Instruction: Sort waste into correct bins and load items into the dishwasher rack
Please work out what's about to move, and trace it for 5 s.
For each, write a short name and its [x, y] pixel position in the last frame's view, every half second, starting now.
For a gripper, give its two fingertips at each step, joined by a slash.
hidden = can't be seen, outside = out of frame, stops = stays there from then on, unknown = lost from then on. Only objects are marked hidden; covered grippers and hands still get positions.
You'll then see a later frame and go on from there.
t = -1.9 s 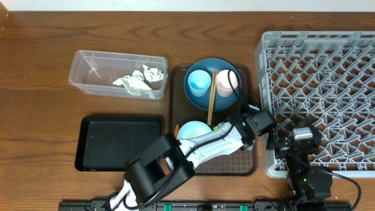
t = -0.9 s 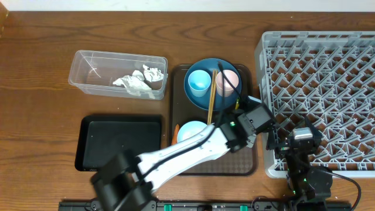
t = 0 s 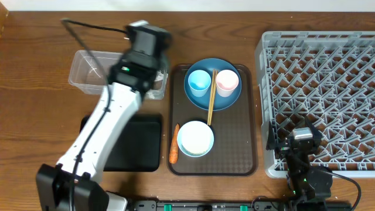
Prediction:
yellow-green foil wrapper: hidden [107, 50] hidden hidden hidden hidden [118, 75] stops
robot's left gripper: [146, 53]/[147, 52] [120, 56]/[120, 56] [122, 71]/[123, 70] [125, 80]/[127, 79] [130, 85]/[131, 84] [132, 79]/[134, 77] [135, 104]/[145, 99] [184, 133]/[195, 134] [205, 148]/[217, 151] [201, 147]/[212, 150] [196, 142]/[207, 144]

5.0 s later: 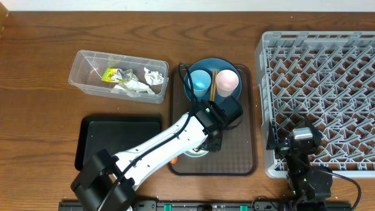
robot's left gripper: [196, 142]/[207, 144] [196, 145]/[207, 150] [199, 147]/[210, 152] [204, 146]/[214, 151] [208, 144]/[218, 149] [203, 146]/[213, 150] [207, 144]/[214, 147] [206, 143]/[213, 146] [205, 144]/[211, 147] stops

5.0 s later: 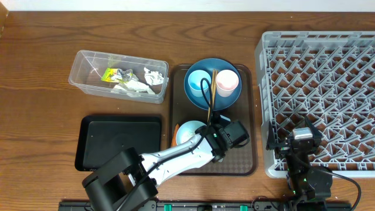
light blue bowl: [194, 138] [192, 137] [188, 133] [167, 124] [140, 118] [127, 115] [124, 128] stops
white rice: [195, 139] [193, 138] [189, 135] hidden hidden [124, 120] [117, 137] [115, 152] [116, 150] stops
robot's left gripper: [205, 142]/[210, 144] [207, 142]/[207, 143] [205, 141]/[206, 141] [185, 128]/[186, 129] [154, 114]/[155, 114] [138, 107]/[138, 107] [127, 120]/[127, 120] [120, 121]/[120, 121] stops

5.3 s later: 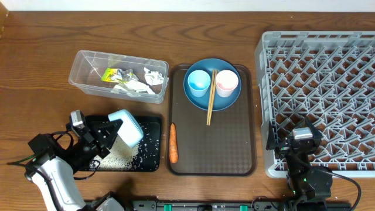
light blue bowl: [126, 128] [136, 133] [146, 137] [160, 142] [177, 149] [193, 155] [199, 157] [203, 157] [206, 157] stops
robot's left gripper: [122, 121]/[122, 121] [127, 119]/[127, 119] [157, 136]/[158, 136] [180, 140]/[181, 140] [202, 154]/[202, 155] [207, 163]/[208, 164] [216, 167]/[217, 167] [217, 166]/[218, 166] [222, 166]/[225, 168] [225, 158]/[230, 161] [211, 140]/[218, 144]

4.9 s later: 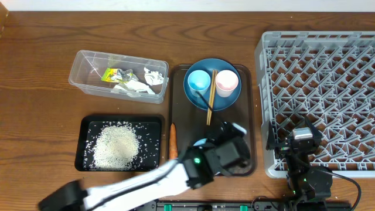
robot's left gripper: [223, 146]/[229, 150] [173, 134]/[180, 135] [173, 142]/[180, 143] [171, 144]/[180, 145] [171, 147]/[179, 147] [176, 148]/[184, 148] [176, 148]/[185, 148] [175, 147]/[183, 146] [175, 143]/[186, 143] [175, 144]/[186, 144] [177, 146]/[183, 146]

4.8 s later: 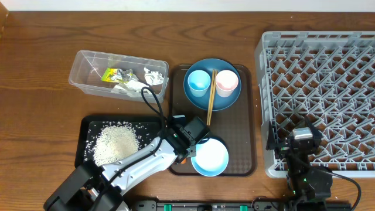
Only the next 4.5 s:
orange carrot: [179, 144] hidden hidden hidden [113, 131] [111, 132] [115, 135] [120, 138] stops
robot's left gripper: [175, 147]/[184, 146] [177, 146]/[183, 146] [177, 137]/[184, 137] [130, 131]/[135, 128] [107, 133]/[112, 129] [108, 135]/[113, 131] [116, 138]/[121, 135] [110, 138]/[124, 127] [126, 118]/[141, 109] [170, 110]/[186, 108]

